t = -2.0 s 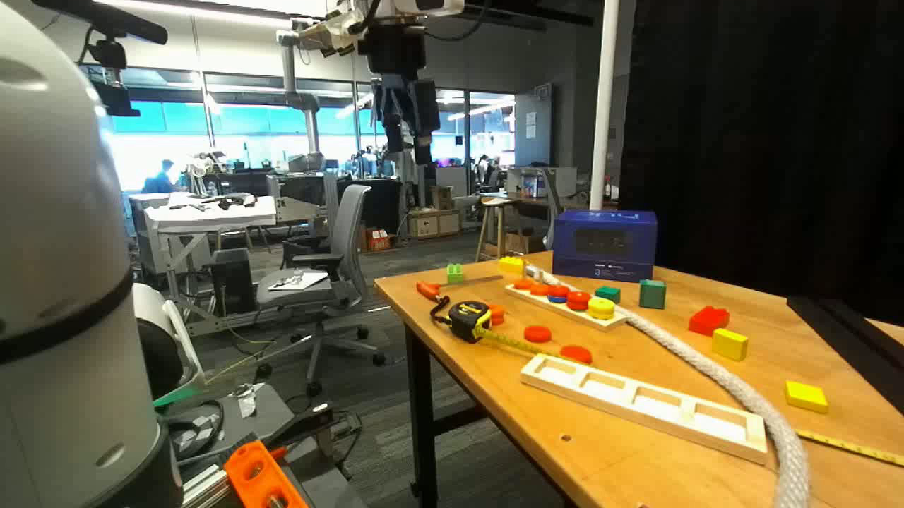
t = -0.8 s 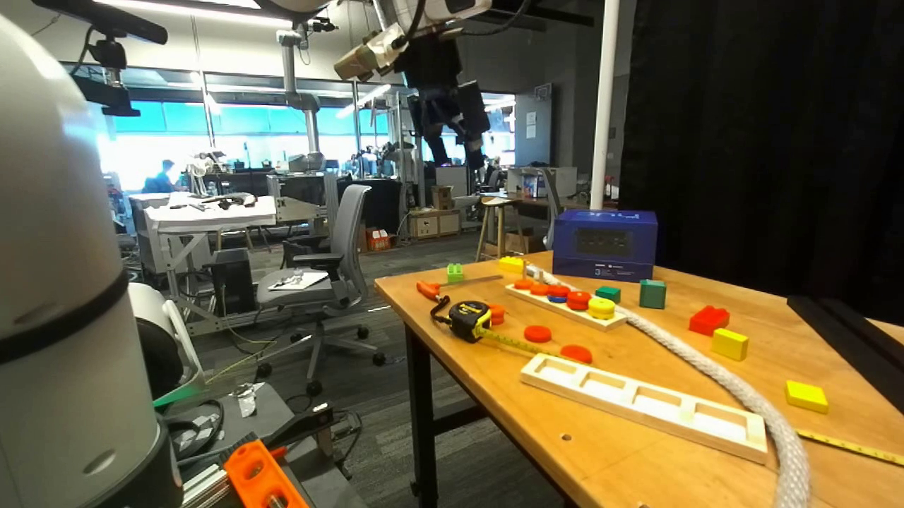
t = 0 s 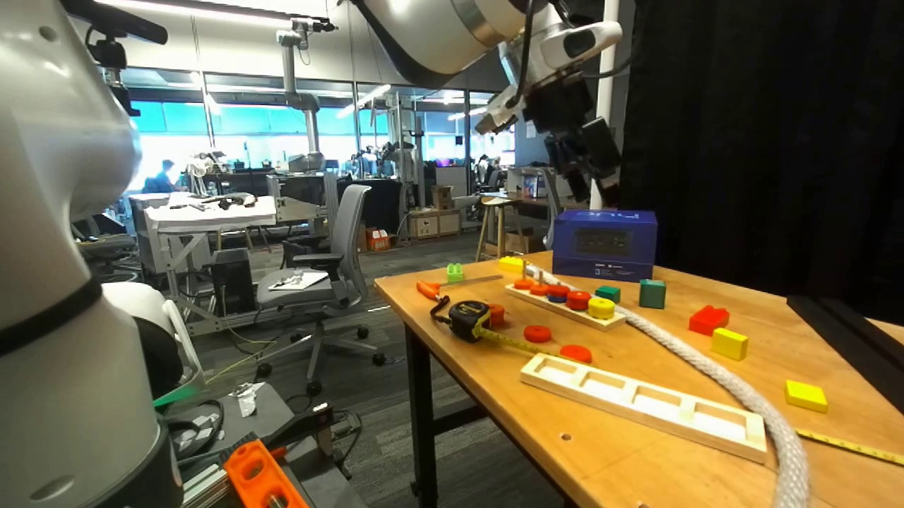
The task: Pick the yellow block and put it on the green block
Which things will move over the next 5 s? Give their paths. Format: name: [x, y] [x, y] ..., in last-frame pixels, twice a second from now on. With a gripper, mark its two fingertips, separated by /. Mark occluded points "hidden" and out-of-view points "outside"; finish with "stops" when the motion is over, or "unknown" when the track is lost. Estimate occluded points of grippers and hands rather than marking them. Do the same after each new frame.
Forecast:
gripper: [614, 203]/[585, 200] [669, 238]/[657, 225] [723, 237]/[730, 218] [719, 257]/[747, 235] [692, 280]/[730, 260] [695, 307]/[737, 289] [706, 335]/[748, 316] [727, 351]/[768, 332] [729, 354]/[768, 333] [740, 355]/[756, 345] [740, 348]/[747, 343]

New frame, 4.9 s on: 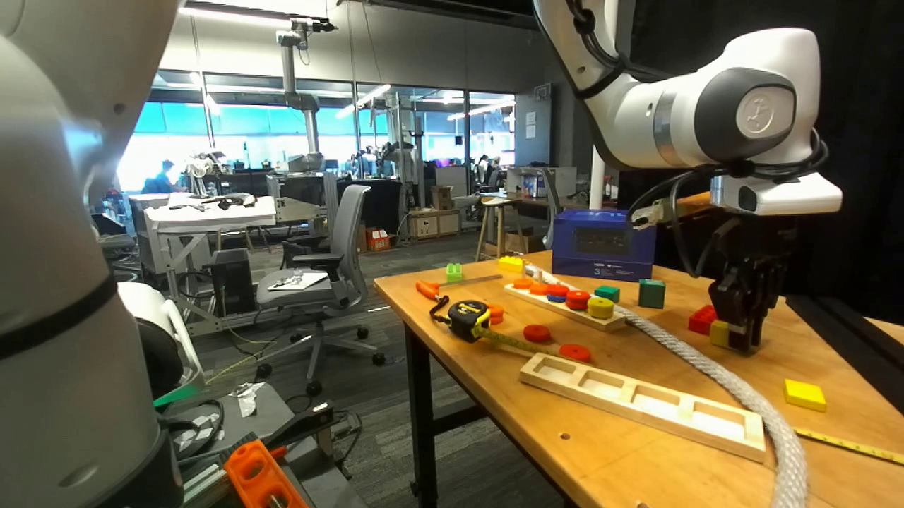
yellow block: [727, 336] [703, 303] [668, 255] [640, 260] [628, 266] [632, 270] [642, 267] [652, 270] [660, 273] stops
gripper: [742, 350]/[749, 345] [715, 315]/[721, 310] [682, 265]/[687, 260] [647, 267]/[652, 262] [636, 276]/[639, 271] [642, 280]/[645, 276] [654, 273]/[656, 269] [667, 278]/[669, 274] [675, 282]/[676, 278] stops

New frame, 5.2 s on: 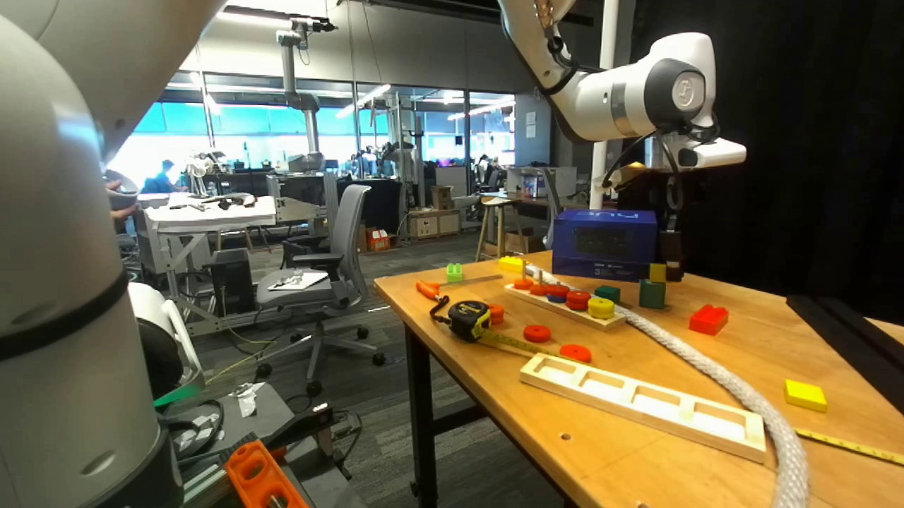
gripper: [676, 281]/[678, 278] [672, 280]/[674, 276] [672, 279]/[674, 275] [671, 281]/[672, 278] [667, 281]/[669, 278] [665, 282]/[667, 277] [660, 284]/[666, 272] [653, 242]/[655, 230] [656, 193]/[648, 191] [604, 205]/[580, 208] [501, 198]/[473, 193]

